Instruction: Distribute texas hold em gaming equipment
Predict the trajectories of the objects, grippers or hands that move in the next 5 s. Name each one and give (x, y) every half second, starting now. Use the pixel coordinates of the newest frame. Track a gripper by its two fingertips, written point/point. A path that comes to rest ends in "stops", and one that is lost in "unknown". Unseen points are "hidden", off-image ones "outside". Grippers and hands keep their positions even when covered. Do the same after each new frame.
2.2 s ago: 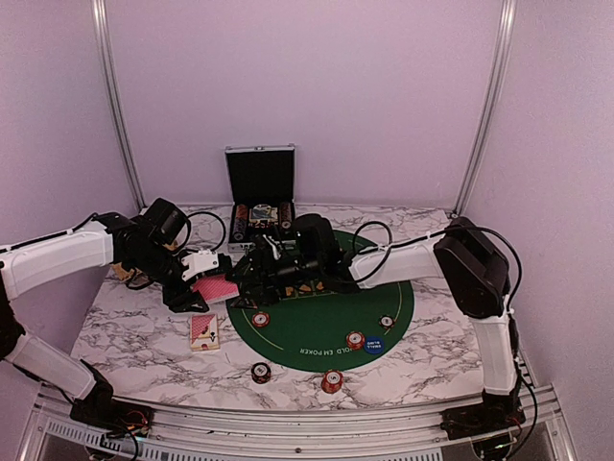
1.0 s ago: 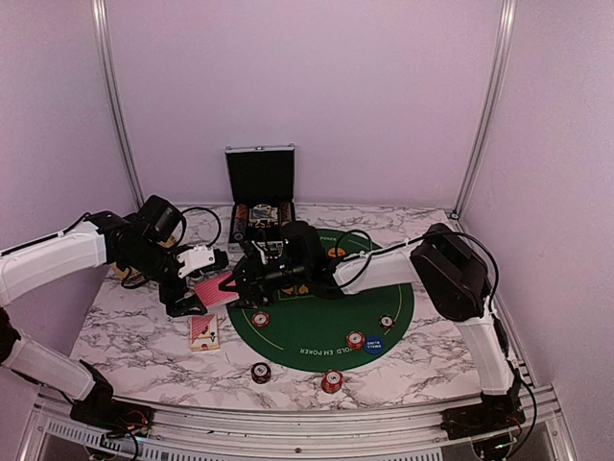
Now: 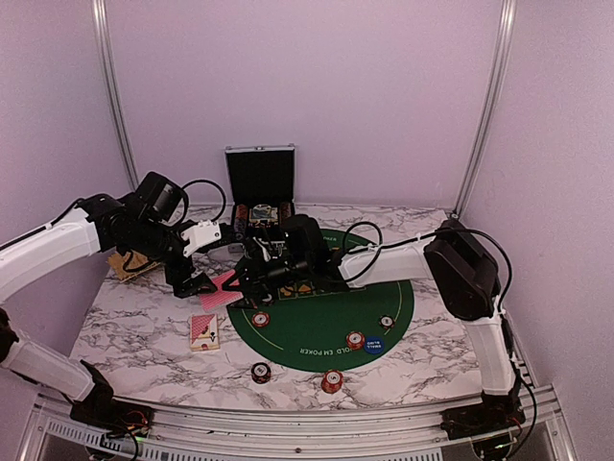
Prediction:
robot's left gripper: (207, 252)/(215, 290) (217, 269)/(225, 308) (216, 272)/(225, 310) (217, 265)/(223, 301) (217, 265)/(223, 305) (218, 270)/(224, 310) (218, 276)/(223, 311) (220, 279)/(223, 306) (218, 279)/(221, 306) (217, 282)/(219, 308) (216, 275)/(220, 314)
robot's right gripper: (224, 289)/(226, 291) (222, 285)/(225, 288) (220, 279)/(222, 282) (219, 283)/(221, 286) (219, 284)/(221, 287) (220, 287)/(222, 289) (220, 287)/(222, 290) (221, 286)/(223, 289) (216, 282)/(221, 289) (214, 289)/(216, 293) (212, 287)/(213, 290)

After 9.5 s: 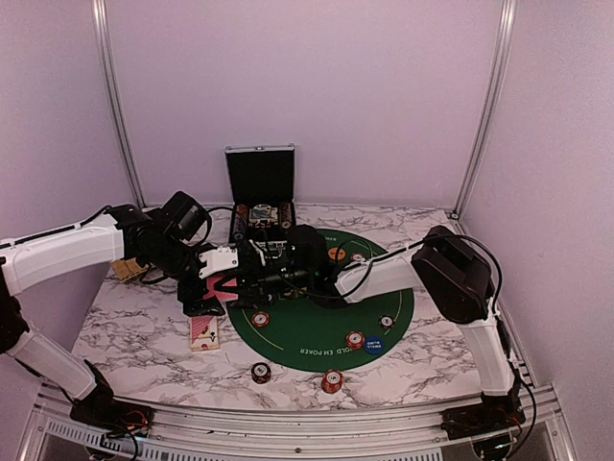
red-backed playing card: (220, 286) (220, 286) (220, 286) (220, 286) (220, 288) (222, 289) (224, 290) (226, 291) (229, 290) (243, 283) (264, 275)
robot's left gripper: (220, 276)/(223, 314) (220, 282)/(221, 308) (219, 282)/(220, 308) (218, 282)/(220, 307) (216, 284)/(218, 309) (216, 283)/(218, 309) (215, 283)/(217, 309) (214, 284)/(217, 310) (212, 285)/(215, 310) (209, 288)/(212, 313) (206, 291)/(209, 316)
robot's right gripper: (216, 289)/(217, 292) (215, 290)/(217, 293) (216, 288)/(218, 292) (215, 287)/(223, 298) (217, 288)/(225, 298) (225, 285)/(230, 292) (230, 284)/(236, 291) (234, 283)/(240, 290) (239, 282)/(242, 284) (257, 270)/(257, 270) (280, 262)/(280, 262)

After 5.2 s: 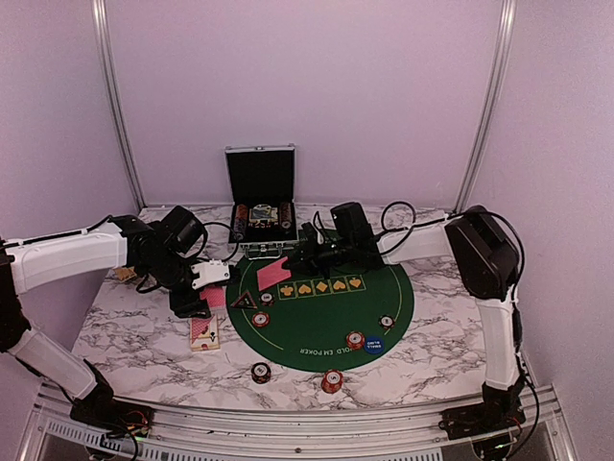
red-backed card deck: (208, 297) (208, 297) (208, 297) (208, 297) (208, 296) (209, 290) (211, 286) (211, 285) (211, 285) (212, 283) (215, 280)
red-backed playing card: (273, 274) (268, 285) (264, 285) (260, 286) (254, 290) stops
red-backed playing card: (208, 295) (208, 295) (208, 295) (208, 295) (208, 294) (209, 288) (211, 284) (211, 283) (211, 283) (212, 282) (215, 278)
robot's left gripper: (205, 292)/(208, 316) (204, 292)/(208, 316) (204, 292)/(207, 316) (204, 292)/(208, 316) (204, 291)/(208, 315) (207, 283)/(211, 307) (206, 282)/(211, 306) (206, 282)/(212, 306) (207, 283)/(213, 306) (208, 281)/(214, 304) (212, 275)/(218, 298)
robot's right gripper: (283, 267)/(283, 267) (277, 279)/(277, 279) (277, 272)/(277, 272) (268, 286)/(268, 286) (267, 273)/(284, 281) (268, 261)/(288, 274) (251, 264)/(270, 281) (239, 274)/(257, 293) (231, 275)/(246, 296) (220, 273)/(235, 295) (209, 279)/(222, 302)

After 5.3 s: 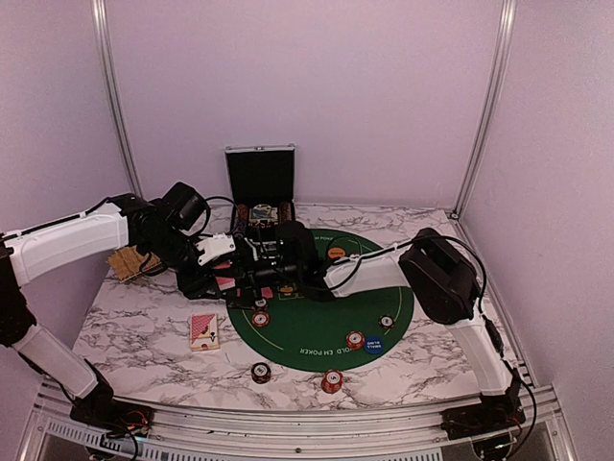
red-backed playing card: (218, 275) (220, 276) (228, 276) (236, 275) (261, 260) (317, 247) (378, 239) (381, 246) stops
robot's right gripper: (206, 272)/(217, 295) (212, 274)/(222, 293) (225, 271)/(231, 282) (233, 273)/(235, 277) (255, 258)/(255, 258) (320, 239)/(320, 239) (380, 238)/(380, 238) (387, 246)/(387, 246) (384, 246)/(384, 246) (380, 238)/(390, 249) (394, 227)/(413, 241)

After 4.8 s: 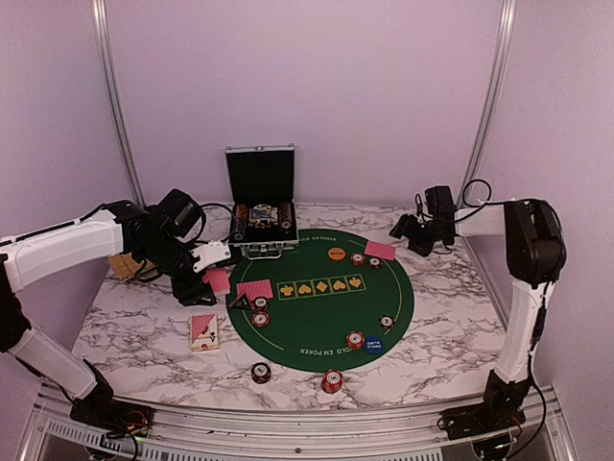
red-backed playing card: (213, 279) (213, 279) (214, 278) (215, 277) (216, 276) (216, 276) (217, 276) (225, 274) (235, 272) (249, 274) (298, 288)
robot's right gripper: (391, 233)/(408, 246) (334, 227)/(353, 243) (259, 275)/(274, 293) (231, 277)/(243, 295) (218, 274)/(230, 293) (202, 279)/(214, 299) (207, 278)/(217, 297) (220, 273)/(227, 285) (230, 270)/(235, 277) (242, 268)/(243, 270) (292, 275)/(293, 276)

